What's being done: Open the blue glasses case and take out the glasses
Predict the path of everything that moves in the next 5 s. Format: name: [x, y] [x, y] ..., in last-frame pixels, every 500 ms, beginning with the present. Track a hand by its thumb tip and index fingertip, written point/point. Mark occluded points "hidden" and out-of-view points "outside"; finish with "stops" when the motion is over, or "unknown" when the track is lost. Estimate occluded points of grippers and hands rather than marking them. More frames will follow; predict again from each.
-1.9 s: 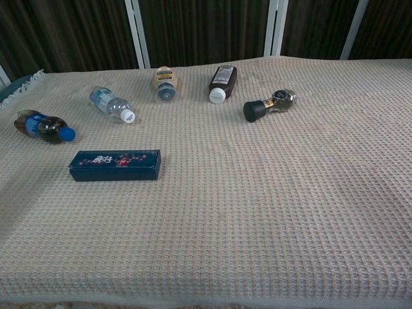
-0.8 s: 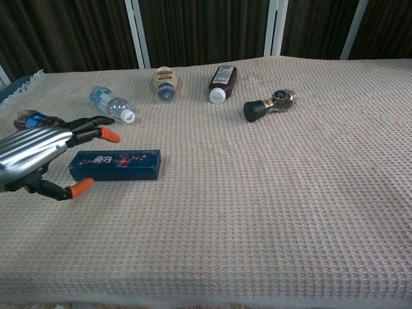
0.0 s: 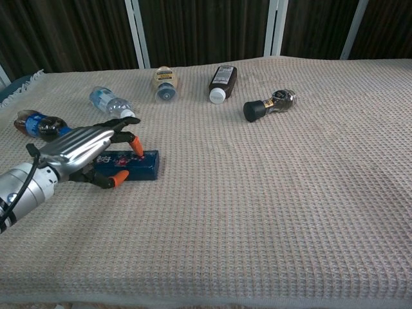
blue glasses case: [114, 165] [115, 166] [117, 164] [120, 161] [122, 159] [124, 159] [118, 161] [103, 176] [89, 208] [92, 225] [95, 228]
wire-rimmed glasses: hidden hidden hidden hidden hidden hidden hidden hidden [103, 223] [115, 223] [122, 223]
five-fingered robot hand: [127, 172]/[141, 155] [129, 170]/[143, 157] [131, 165]/[145, 155] [138, 146]/[145, 141] [141, 124]/[150, 111] [101, 145]/[116, 135] [70, 167]/[87, 164] [60, 177]/[79, 188] [65, 209]/[89, 226] [91, 188]/[123, 201] [130, 155]/[157, 172]

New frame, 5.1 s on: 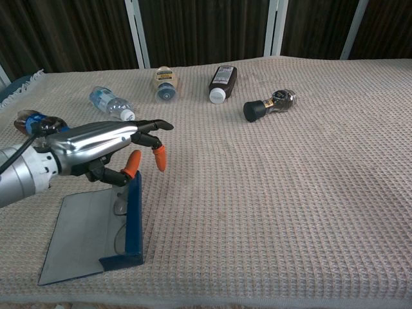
blue glasses case: [95, 228] [95, 228] [88, 231] [73, 236] [64, 242] [64, 242] [64, 242] [64, 242] [64, 242] [64, 243] [61, 243]
wire-rimmed glasses: [122, 223] [122, 223] [113, 218] [95, 212] [79, 215] stops
five-fingered robot hand: [138, 151]/[162, 170] [141, 155]/[151, 178] [117, 154]/[122, 178] [79, 157]/[84, 180] [36, 173]/[42, 196] [61, 166]/[84, 151] [65, 198]/[97, 169] [65, 203]/[88, 185] [67, 204]/[86, 191] [71, 205]/[85, 195] [73, 203]/[86, 194]

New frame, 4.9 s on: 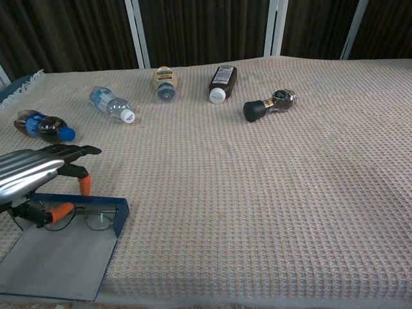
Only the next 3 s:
blue glasses case: [61, 245] [63, 232] [72, 205] [75, 179] [76, 165] [77, 164] [71, 151]
wire-rimmed glasses: [77, 217] [81, 205] [87, 182] [85, 158] [80, 153] [79, 199] [80, 199]
five-fingered robot hand: [73, 205]/[86, 196] [75, 192]/[87, 185] [82, 169]/[91, 161] [79, 145]/[87, 136] [76, 133]/[82, 124] [75, 133]/[80, 124] [70, 122]/[74, 114]

